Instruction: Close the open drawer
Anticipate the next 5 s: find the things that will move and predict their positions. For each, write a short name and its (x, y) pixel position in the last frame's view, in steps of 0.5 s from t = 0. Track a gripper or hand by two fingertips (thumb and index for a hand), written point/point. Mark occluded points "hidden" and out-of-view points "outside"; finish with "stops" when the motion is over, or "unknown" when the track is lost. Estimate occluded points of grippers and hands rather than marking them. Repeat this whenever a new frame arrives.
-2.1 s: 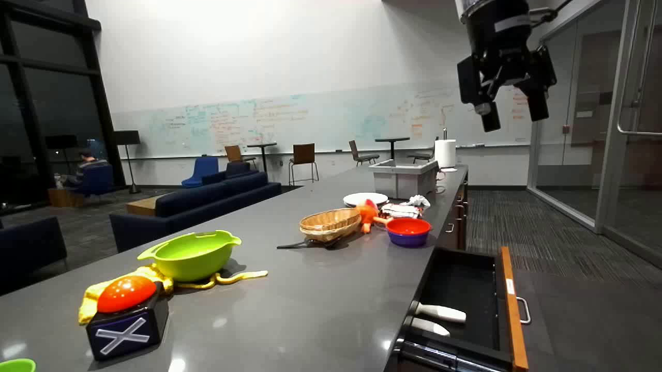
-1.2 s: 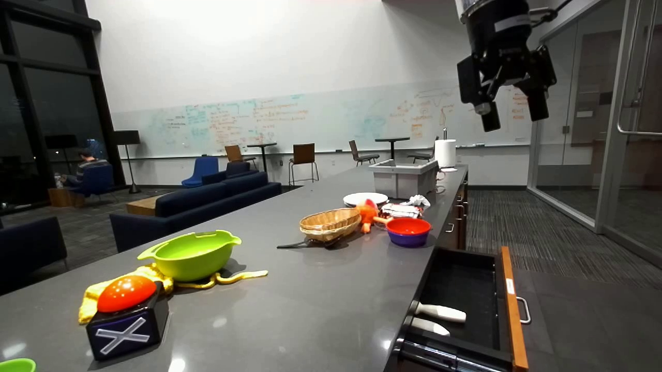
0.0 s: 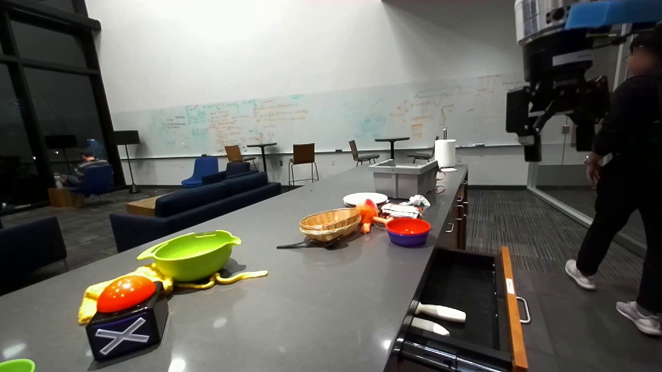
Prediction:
gripper: (583, 153)/(535, 162) (624, 178)/(566, 185) (644, 167)/(581, 171) (658, 173)/(594, 175) outside/(604, 171) outside/(606, 166) outside/(605, 165) (659, 203)/(593, 196) (646, 216)/(585, 202) (619, 222)/(570, 203) (582, 209)/(546, 193)

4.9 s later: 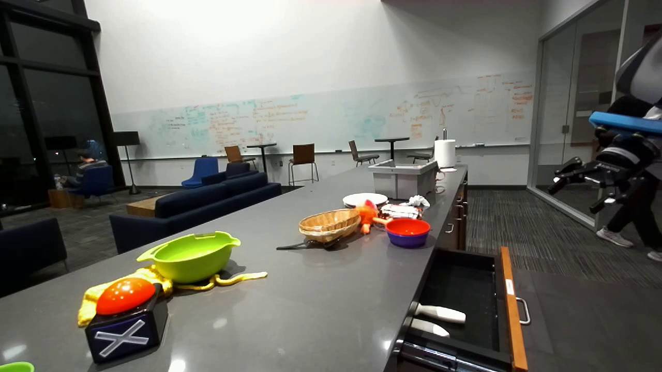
human hand on the left: outside (563, 145)/(570, 149) (495, 147)/(492, 152) outside outside outside outside outside outside (548, 146)/(552, 150) outside
human hand on the right: outside outside (494, 149)/(494, 156) (473, 156)/(471, 161) (452, 163)/(448, 166) (454, 164)/(450, 167) (456, 164)/(452, 168) (464, 163)/(461, 167) (497, 156)/(496, 161) (530, 149)/(530, 155) (567, 143)/(567, 149)
gripper: (591, 212)/(552, 195) (568, 207)/(535, 193) (566, 211)/(535, 199) (566, 213)/(535, 201) (565, 221)/(535, 210) (558, 228)/(534, 219) (552, 231)/(532, 223) (552, 238)/(535, 230) (546, 250)/(530, 243) (544, 259)/(529, 253) (543, 267)/(528, 261)

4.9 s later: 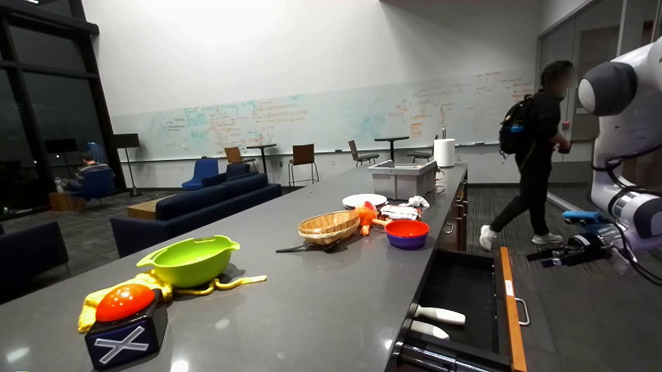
black drawer with wooden front: (463, 313) (463, 313) (463, 313) (463, 313) (460, 313) (449, 312) (433, 310) (417, 306) (400, 303) (392, 302) (392, 302)
gripper: (544, 265)/(529, 259) (535, 272)/(526, 269) (525, 270)/(524, 270) (518, 269)/(517, 269) (509, 269)/(509, 269) (498, 268)/(498, 268) (480, 263)/(480, 263) (462, 260)/(462, 260) (440, 261)/(440, 261) (429, 261)/(429, 261) (435, 261)/(433, 261)

